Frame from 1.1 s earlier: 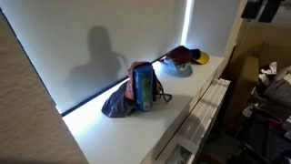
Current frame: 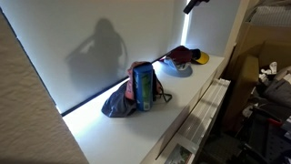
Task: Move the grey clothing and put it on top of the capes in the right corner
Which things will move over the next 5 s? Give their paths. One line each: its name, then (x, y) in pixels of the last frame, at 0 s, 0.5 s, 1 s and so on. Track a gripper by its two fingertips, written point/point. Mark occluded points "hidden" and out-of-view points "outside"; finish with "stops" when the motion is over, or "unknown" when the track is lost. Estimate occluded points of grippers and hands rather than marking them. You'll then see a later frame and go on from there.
grey clothing with pink waistband: (131, 92) (131, 92) (131, 92) (131, 92) (131, 92) (131, 92) (131, 92) (131, 92) (131, 92) (131, 92) (133, 82)
gripper: (186, 11)/outside (171, 42)/(150, 31) (163, 38)/(144, 25) (154, 55)/(139, 43) (158, 64)/(143, 55) (162, 69)/(147, 62) (152, 72)/(138, 63) (155, 75)/(140, 67) (152, 75)/(142, 69) (147, 73)/(145, 72) (140, 46)/(139, 45)

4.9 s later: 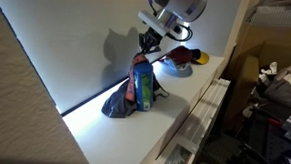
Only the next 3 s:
grey clothing with pink waistband: (131, 90) (140, 60) (153, 39) (173, 33) (192, 27) (190, 40) (188, 52)
gripper: (141, 58)/(141, 57) (139, 9)/(139, 8) outside outside outside (198, 9)/(198, 8) (196, 15)/(196, 11)

